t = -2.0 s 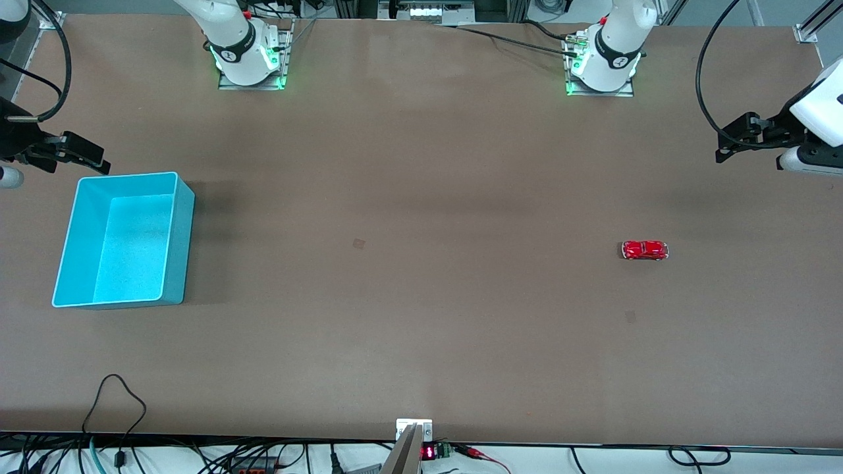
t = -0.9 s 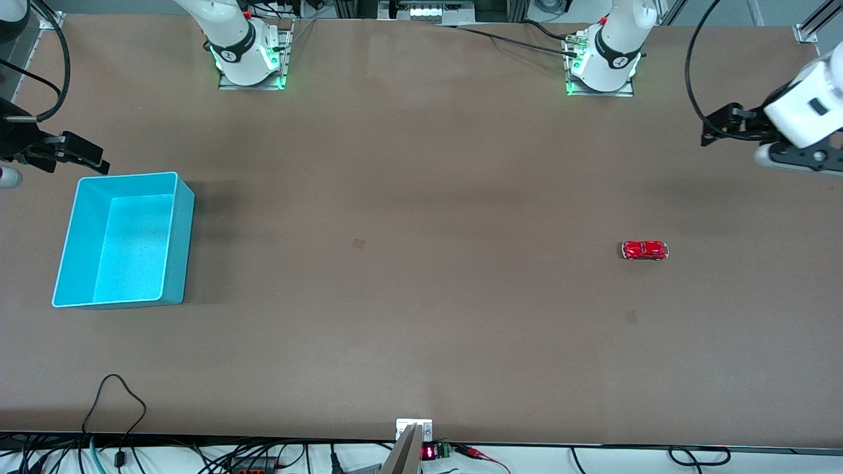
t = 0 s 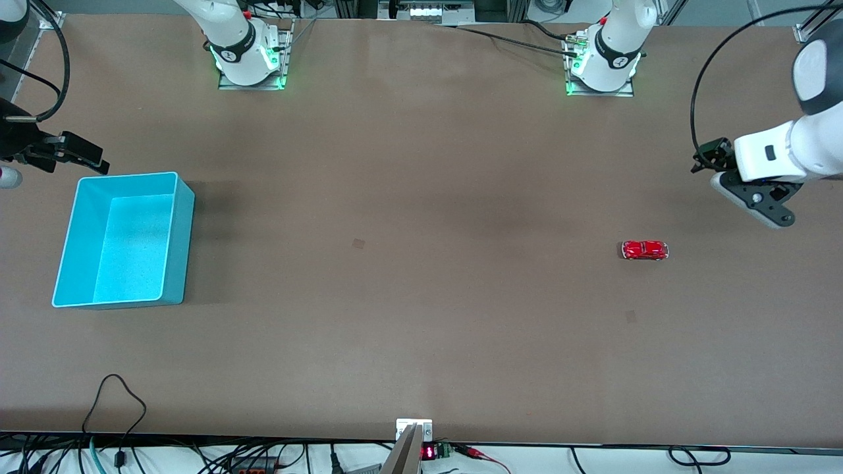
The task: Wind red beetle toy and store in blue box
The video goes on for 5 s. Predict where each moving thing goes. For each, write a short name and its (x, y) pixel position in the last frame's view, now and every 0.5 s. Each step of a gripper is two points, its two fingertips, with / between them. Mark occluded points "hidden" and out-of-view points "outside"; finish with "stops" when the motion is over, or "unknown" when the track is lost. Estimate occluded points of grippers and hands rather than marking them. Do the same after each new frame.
red beetle toy car: (644, 250) (644, 250) (644, 250) (644, 250) (644, 250) (643, 251) (642, 254) (656, 252) (673, 250) (683, 249) (689, 249)
robot's left gripper: (696, 170)/(735, 197) (688, 212)/(712, 247) (673, 231)/(686, 265) (663, 231)/(669, 265) (655, 237)/(659, 269) (650, 240)/(652, 266) (645, 246)/(646, 262) (650, 245)/(652, 261) (676, 242)/(677, 258) (691, 242)/(692, 257) (693, 242)/(695, 257)

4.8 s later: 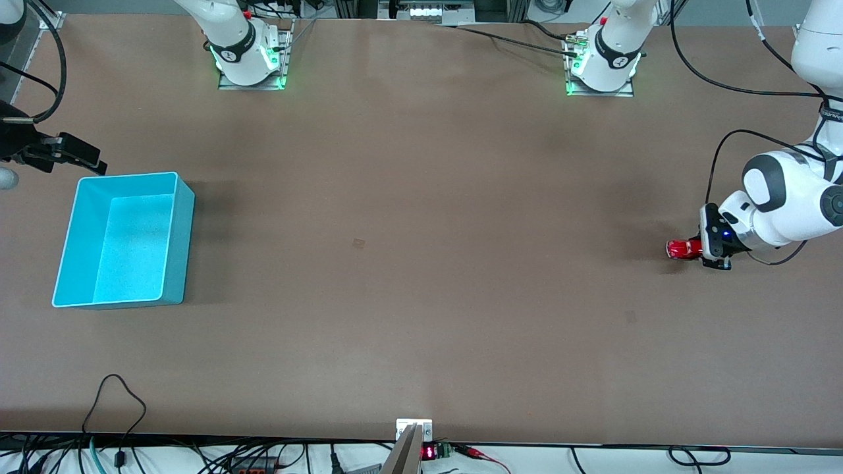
red beetle toy car: (689, 249) (690, 250) (682, 250) (608, 247) (479, 240) (356, 233) (279, 228) (240, 226) (230, 225) stops
robot's left gripper: (693, 242)/(694, 257) (694, 242)/(696, 257) (697, 240)/(699, 262) (711, 237)/(715, 272) (720, 220)/(729, 257) (724, 199)/(741, 236) (705, 167)/(736, 200) (688, 137)/(734, 161) (723, 146)/(784, 155) (701, 166)/(754, 171) (710, 142)/(764, 148)
robot's right gripper: (57, 171)/(104, 173) (55, 171)/(102, 173) (55, 171)/(102, 173) (55, 171)/(102, 173) (54, 171)/(101, 173) (54, 171)/(101, 173) (60, 173)/(107, 176) (85, 181)/(132, 181) (140, 197)/(183, 191) (180, 231)/(213, 207) (199, 232)/(218, 199)

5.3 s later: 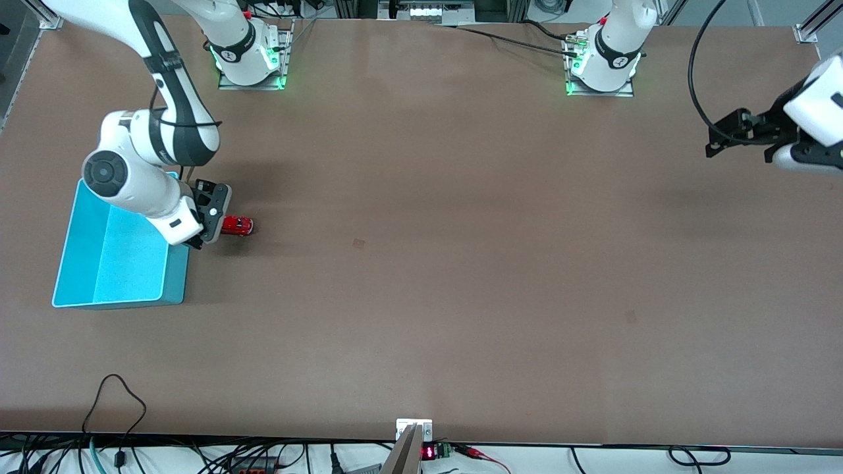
red beetle toy car: (230, 225) (230, 225) (230, 225) (230, 225) (227, 226) (204, 237) (153, 238) (127, 226) (132, 234) (142, 233) (142, 233)
robot's right gripper: (210, 240)/(221, 206) (223, 239)/(230, 206) (230, 242)/(236, 210) (234, 237)/(237, 215) (231, 238)/(234, 222) (199, 254)/(213, 239) (149, 248)/(168, 242) (117, 233)/(135, 233) (125, 241)/(142, 242) (136, 240)/(152, 241) (129, 240)/(157, 242)

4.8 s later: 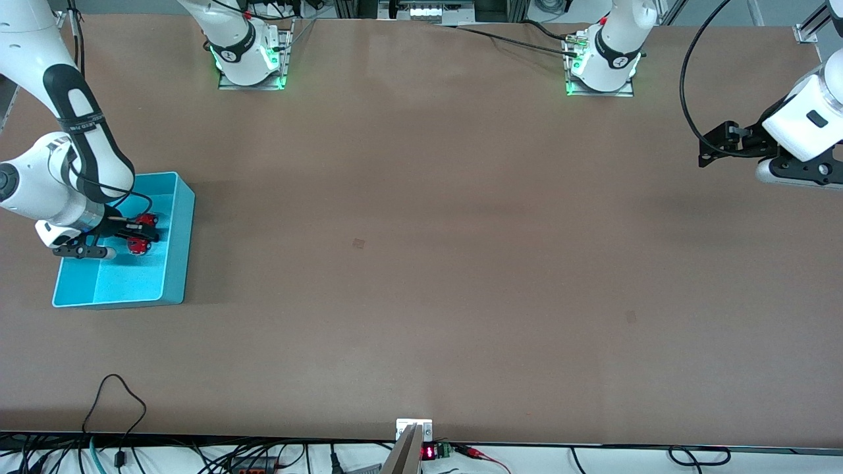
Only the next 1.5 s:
robot's right gripper: (135, 239)/(157, 240) (112, 245)/(143, 247) (77, 242)/(116, 242) (42, 204)/(90, 206)

